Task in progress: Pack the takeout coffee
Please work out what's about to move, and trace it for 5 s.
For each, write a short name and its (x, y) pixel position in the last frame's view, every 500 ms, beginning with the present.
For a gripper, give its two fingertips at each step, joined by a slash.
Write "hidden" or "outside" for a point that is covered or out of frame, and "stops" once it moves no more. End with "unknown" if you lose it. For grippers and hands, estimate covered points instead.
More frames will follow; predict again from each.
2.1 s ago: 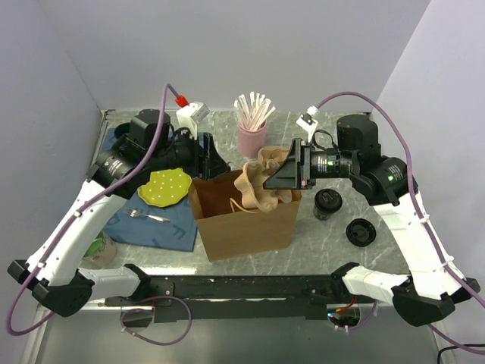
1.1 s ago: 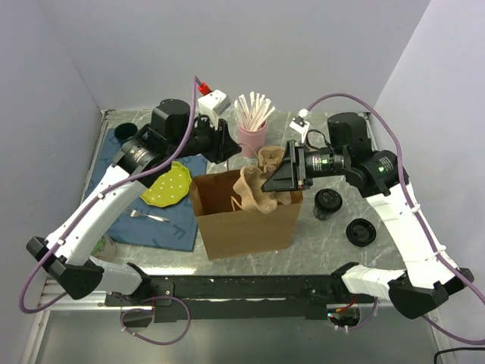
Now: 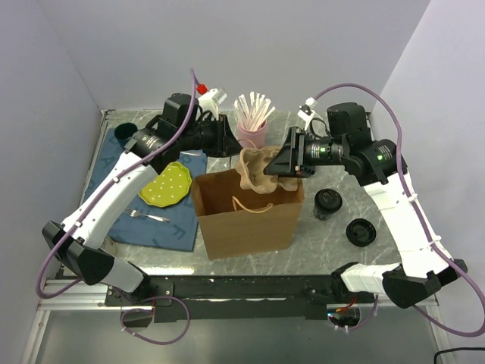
cardboard cup carrier: (266, 171) (262, 176) (256, 180) (250, 183) (251, 184) (254, 185) (255, 186) stops
robot's left gripper: (240, 150)/(243, 151) (239, 152)/(242, 152) (236, 156)/(239, 156) (235, 155)/(238, 156) (233, 154)/(236, 154) (229, 153)/(233, 153) (203, 157)/(216, 161) (220, 189)/(228, 201) (228, 192)/(233, 203) (233, 203)/(234, 205) (234, 195)/(234, 195)
robot's right gripper: (265, 171)/(272, 173) (259, 176)/(268, 178) (254, 177)/(265, 179) (244, 185)/(256, 186) (244, 183)/(256, 186) (252, 183)/(264, 185) (251, 186)/(263, 188) (248, 186)/(261, 188) stops

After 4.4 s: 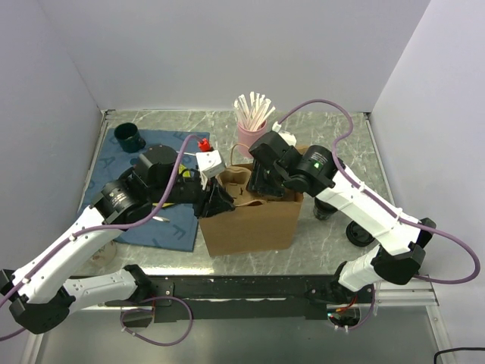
cardboard cup carrier: (254, 187) (252, 188) (249, 192) (243, 198) (238, 198) (238, 204) hidden hidden hidden hidden hidden
robot's left gripper: (233, 201)/(235, 207) (234, 195)/(234, 195) (233, 188)/(237, 201) (190, 169)/(208, 179) (178, 183)/(194, 185) (186, 192)/(194, 193) (185, 193)/(194, 194) (180, 195)/(196, 197) (177, 194)/(196, 196) (177, 192)/(200, 192) (178, 197)/(200, 196)
robot's right gripper: (249, 187)/(261, 190) (249, 189)/(261, 191) (242, 191)/(254, 193) (245, 197)/(257, 198) (237, 198)/(249, 197) (236, 202)/(250, 201) (239, 210)/(257, 209) (237, 208)/(258, 207) (237, 201)/(259, 200) (267, 176)/(288, 174) (300, 175)/(322, 175)

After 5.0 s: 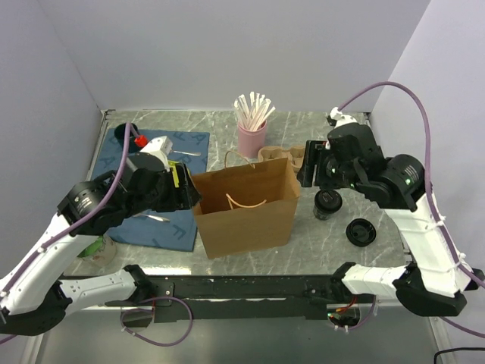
brown paper bag: (245, 209) (245, 209) (239, 204) (235, 201) (242, 200) stops
black lidded coffee cup: (327, 204) (327, 204) (327, 204) (327, 204) (327, 204) (327, 204) (326, 204) (325, 204) (325, 204) (326, 204) (332, 174)
robot's left gripper: (178, 198)/(200, 196) (176, 191)/(195, 190) (191, 179)/(191, 179) (192, 169)/(196, 169) (188, 172)/(210, 175) (174, 177)/(201, 178) (167, 180)/(196, 181) (168, 181)/(196, 182) (168, 182)/(196, 184) (168, 183)/(195, 184) (177, 175)/(199, 176)
robot's right gripper: (299, 175)/(321, 176) (294, 172)/(313, 173) (307, 154)/(325, 157) (325, 164)/(346, 173) (321, 185)/(345, 195) (320, 189)/(344, 199) (319, 194)/(342, 203) (318, 194)/(341, 202) (317, 195)/(339, 202) (318, 196)/(338, 202) (328, 164)/(351, 169)

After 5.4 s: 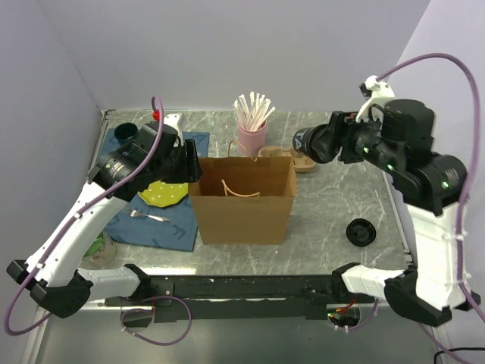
brown paper bag: (242, 200) (242, 200) (247, 202) (252, 208) (252, 214) (249, 227) (252, 217) (255, 216) (258, 215) (263, 220) (261, 223)
black lidded coffee cup: (314, 143) (287, 174) (278, 183) (277, 190) (268, 212) (258, 229) hidden hidden hidden hidden hidden
robot's left gripper: (183, 173)/(201, 172) (186, 168)/(198, 168) (203, 171)/(203, 171) (208, 182)/(208, 182) (192, 183)/(204, 186) (185, 195)/(197, 198) (206, 186)/(206, 186) (207, 193)/(207, 193) (211, 202)/(211, 202) (218, 207)/(218, 207) (211, 207)/(218, 217)
robot's right gripper: (313, 143)/(337, 140) (290, 176)/(308, 166) (274, 185)/(293, 170) (274, 195)/(292, 177) (265, 215)/(280, 194) (254, 233)/(269, 212) (256, 223)/(272, 201) (256, 218)/(269, 196) (267, 220)/(277, 197) (277, 228)/(284, 204) (279, 232)/(284, 207)

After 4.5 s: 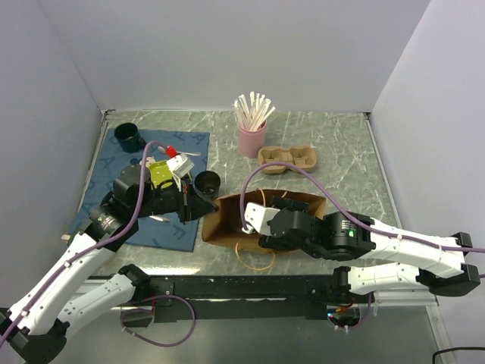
brown paper bag: (264, 221) (261, 223) (259, 225) (258, 229) (259, 228) (261, 226) (262, 225) (265, 225) (266, 229) stops
robot's left gripper: (218, 207)/(218, 207) (210, 207)/(217, 217) (212, 205)/(212, 206) (208, 210)/(215, 220) (211, 215)/(211, 215) (212, 210)/(212, 210) (211, 210)/(211, 210) (217, 226)/(217, 227) (216, 229)/(220, 236) (217, 211)/(223, 219) (221, 218)/(222, 220)
robot's right gripper: (277, 228)/(284, 204) (279, 232)/(284, 208) (281, 236)/(284, 212) (284, 240)/(286, 217) (283, 238)/(285, 215) (276, 232)/(277, 209) (286, 235)/(289, 211) (280, 234)/(282, 212) (287, 234)/(290, 212) (289, 237)/(292, 216) (285, 233)/(289, 211)

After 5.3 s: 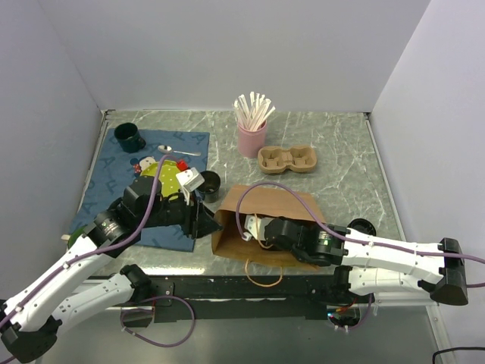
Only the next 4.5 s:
robot's left gripper: (217, 218)/(223, 226) (217, 223)/(218, 224) (220, 227)/(220, 227) (221, 229)/(221, 229) stops
robot's right gripper: (282, 229)/(287, 208) (282, 228)/(287, 207) (286, 222)/(293, 202) (282, 219)/(288, 200) (277, 221)/(282, 201) (277, 222)/(282, 202) (278, 223)/(282, 202) (273, 222)/(277, 200) (267, 228)/(270, 206) (267, 221)/(271, 200)

